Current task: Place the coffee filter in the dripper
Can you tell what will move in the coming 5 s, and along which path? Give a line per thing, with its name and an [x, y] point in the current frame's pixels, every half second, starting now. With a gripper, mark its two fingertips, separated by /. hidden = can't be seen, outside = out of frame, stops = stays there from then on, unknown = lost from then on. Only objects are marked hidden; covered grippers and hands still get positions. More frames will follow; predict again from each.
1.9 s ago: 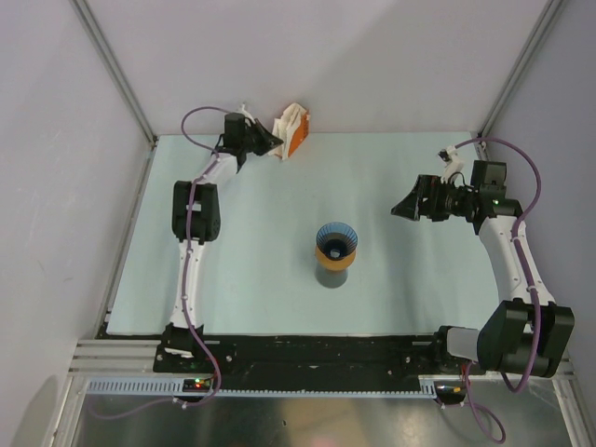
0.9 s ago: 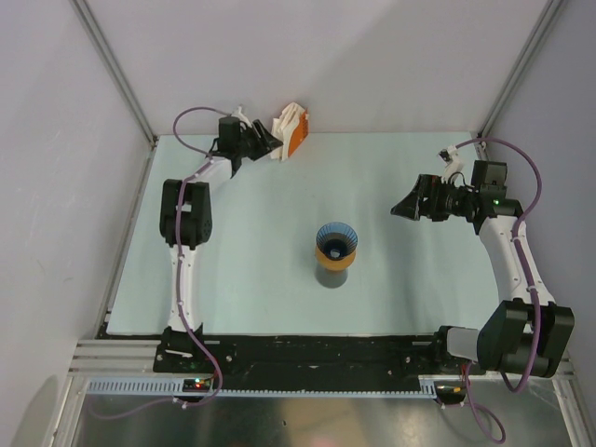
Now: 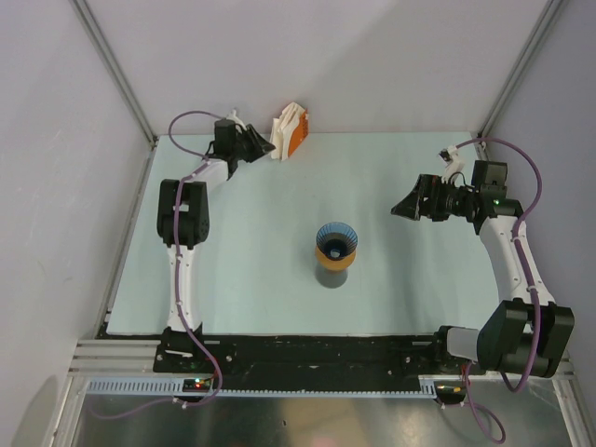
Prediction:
white paper coffee filter: [277, 139] [277, 139] [277, 139] [277, 139] [277, 139] [275, 137] [271, 138] [269, 145] [305, 210] [325, 247] [331, 256]
white paper coffee filter: [277, 139] [277, 139] [277, 139] [277, 139] [277, 139] [274, 137] [270, 138] [269, 145] [305, 210] [325, 247] [331, 256]
robot's left gripper: [269, 150]/[274, 147] [271, 142]/[274, 140] [269, 148]/[272, 145] [271, 142]/[274, 140] [274, 142]/[277, 139] [277, 144]/[277, 144] [265, 126]/[265, 126] [258, 147]/[258, 147] [289, 220]/[289, 220] [304, 254]/[304, 254] [309, 241]/[308, 263]
robot's right gripper: [393, 210]/[412, 210] [393, 210]/[412, 210] [393, 210]/[412, 210] [393, 210]/[412, 210] [394, 210]/[413, 210] [394, 210]/[413, 210] [396, 209]/[415, 209] [401, 218]/[421, 207] [375, 258]/[383, 222] [353, 285]/[351, 250] [341, 255]/[341, 255]

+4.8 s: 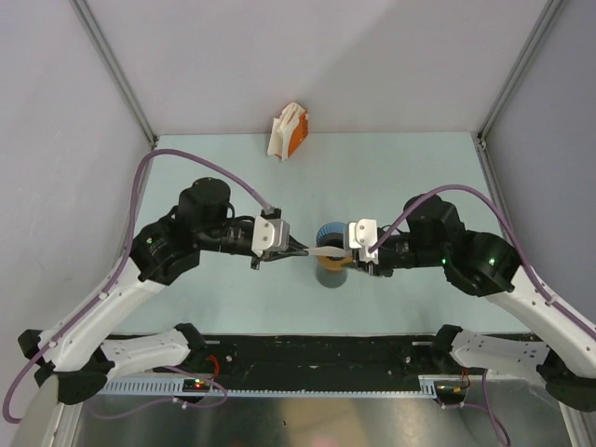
white paper coffee filter: [329, 251] [334, 262] [338, 272] [337, 274] [336, 278] [337, 274] [338, 265] [337, 246] [335, 232] [333, 234] [333, 238]
white paper coffee filter: [329, 251] [333, 262] [337, 272] [336, 274] [335, 278] [336, 274] [337, 265] [337, 246] [334, 232] [332, 234] [332, 237]
robot's left gripper: [309, 252]/[309, 252] [278, 221]/[282, 260] [289, 230]/[290, 264] [303, 242]/[302, 271] [309, 246]/[306, 280] [313, 253]/[309, 282] [315, 252]/[313, 283] [313, 238]/[315, 267] [309, 241]/[311, 269] [302, 230]/[306, 263] [303, 227]/[305, 262]
robot's right gripper: [341, 264]/[341, 255] [354, 256]/[354, 256] [353, 262]/[353, 262] [352, 263]/[352, 263] [349, 262]/[349, 262] [348, 258]/[348, 258] [347, 245]/[347, 245] [344, 242]/[344, 242] [345, 230]/[345, 230] [345, 241]/[345, 241] [344, 247]/[344, 247]

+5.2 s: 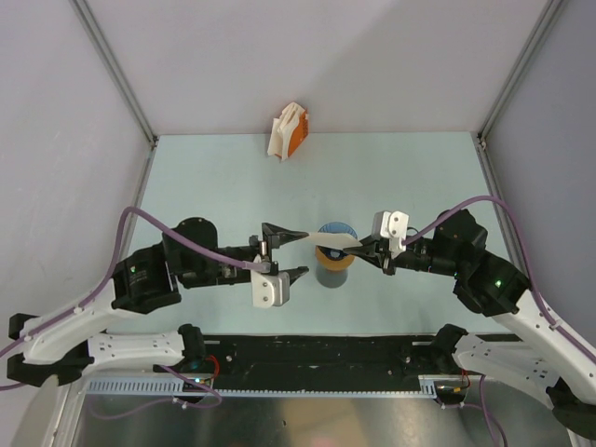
white paper coffee filter: [332, 240] [328, 246] [324, 248] [322, 245] [324, 252] [324, 252] [325, 250] [325, 248] [327, 244] [333, 246] [337, 251]
white paper coffee filter: [332, 239] [326, 243] [322, 246] [321, 244] [322, 251] [322, 251] [323, 249] [323, 247] [325, 243] [332, 246] [335, 250]
robot's left gripper: [309, 236]/[310, 268] [313, 249]/[312, 273] [322, 247]/[320, 284] [313, 236]/[318, 282] [318, 254]/[318, 287] [314, 261]/[314, 261] [311, 250]/[311, 250] [309, 248]/[309, 248] [306, 244]/[306, 244] [274, 217]/[282, 246] [290, 228]/[295, 260]
robot's right gripper: [343, 248]/[343, 248] [343, 248]/[343, 248] [337, 254]/[337, 254] [339, 259]/[339, 259] [338, 260]/[338, 260] [340, 258]/[340, 258] [339, 256]/[339, 256] [340, 253]/[340, 253] [344, 249]/[344, 249] [356, 253]/[356, 253] [355, 258]/[355, 258]

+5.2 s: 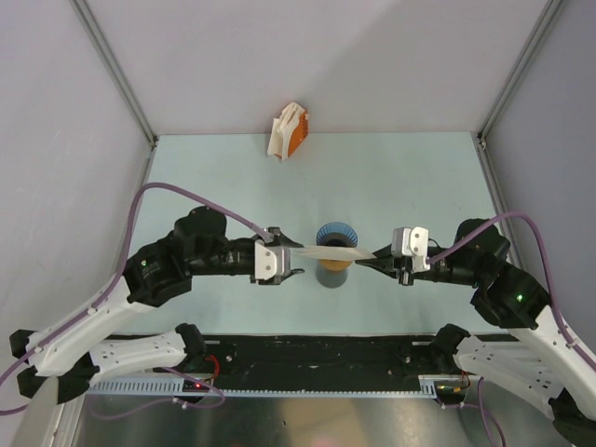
white paper coffee filter: [336, 253] [336, 253] [335, 251] [336, 247] [355, 231] [380, 207] [388, 200] [393, 195] stops
white paper coffee filter: [334, 252] [333, 253] [331, 251] [325, 246] [307, 224] [281, 182] [267, 161] [258, 144] [262, 138] [266, 139] [267, 144]
robot's left gripper: [305, 248]/[305, 270] [309, 258]/[308, 273] [305, 248]/[305, 248] [298, 249]/[298, 249] [271, 229]/[271, 229] [267, 158]/[267, 158] [248, 150]/[248, 150] [252, 162]/[252, 162] [257, 150]/[257, 150] [261, 149]/[261, 149] [267, 146]/[267, 146]
robot's right gripper: [354, 259]/[354, 259] [352, 257]/[352, 257] [350, 257]/[350, 257] [350, 253]/[350, 253] [367, 247]/[367, 247] [400, 209]/[400, 209] [399, 213]/[399, 213] stops

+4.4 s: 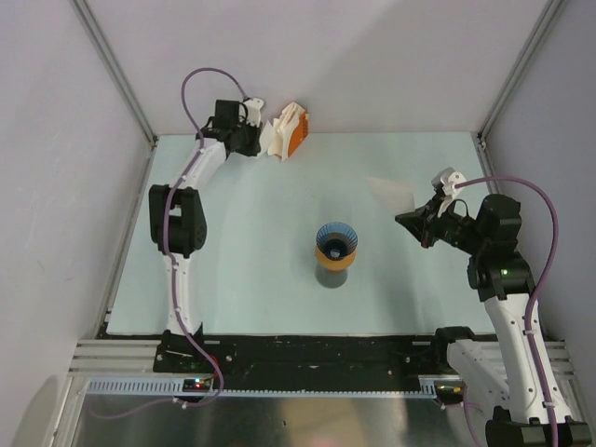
white paper coffee filter: [393, 196] [394, 194] [396, 192] [395, 194] [393, 195] [392, 197] [393, 198] [389, 204] [378, 212] [370, 202] [380, 218]
robot's left gripper: [260, 150]/[260, 150] [266, 146]/[266, 146] [263, 143]/[279, 145] [220, 147]/[245, 150] [245, 174]/[251, 173] [258, 163]/[262, 162] [263, 147]/[279, 142] [226, 154]/[251, 154] [256, 186]/[270, 231] [331, 180]/[334, 212] [349, 184]/[346, 220]
robot's right gripper: [397, 216]/[397, 216] [398, 215]/[398, 215] [399, 213]/[399, 213] [396, 219]/[396, 219] [395, 221]/[395, 221] [395, 220]/[395, 220] [397, 220]/[397, 220] [391, 230]/[391, 230] [378, 232]/[378, 232] [364, 223]/[364, 223] [359, 224]/[359, 224]

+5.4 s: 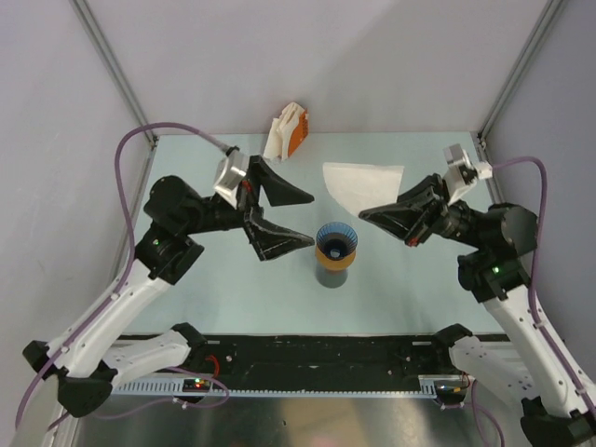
white paper coffee filter: [362, 186] [352, 167] [351, 154] [348, 147] [346, 187] [342, 225] [340, 219] [338, 214] [337, 218] [338, 227] [337, 237]
robot's left gripper: [314, 198]/[314, 237] [325, 159]/[329, 195] [334, 154]/[337, 183] [332, 153]/[332, 153] [331, 200]/[331, 200] [332, 228]/[332, 228] [317, 208]/[318, 230] [320, 202]/[321, 238] [329, 224]/[329, 224] [309, 207]/[310, 230] [322, 218]/[321, 237]
robot's right gripper: [359, 209]/[359, 209] [348, 194]/[348, 194] [346, 179]/[346, 179] [352, 184]/[354, 172] [377, 204]/[387, 166] [350, 236]/[350, 218] [351, 223]/[351, 223] [346, 215]/[346, 215] [340, 214]/[341, 212] [345, 224]/[345, 224] [342, 241]/[342, 241]

